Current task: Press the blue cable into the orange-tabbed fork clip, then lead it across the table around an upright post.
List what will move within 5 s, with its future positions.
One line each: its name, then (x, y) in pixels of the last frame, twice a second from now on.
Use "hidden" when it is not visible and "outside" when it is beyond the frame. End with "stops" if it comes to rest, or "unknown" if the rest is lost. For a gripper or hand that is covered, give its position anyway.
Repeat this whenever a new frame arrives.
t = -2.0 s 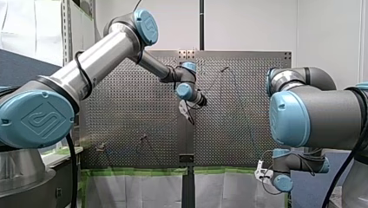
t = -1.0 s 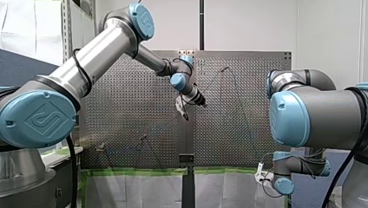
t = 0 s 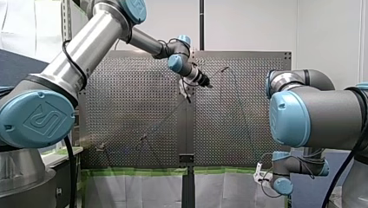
robot's left gripper: (209, 84) (206, 64) (214, 56) (219, 60) (217, 62) (209, 66) (205, 67) (205, 67) (205, 68) (201, 56) (200, 65)

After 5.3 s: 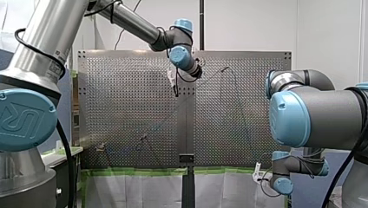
robot's left gripper: (198, 72) (195, 83) (186, 92) (182, 102) (178, 110) (172, 118) (166, 127) stops

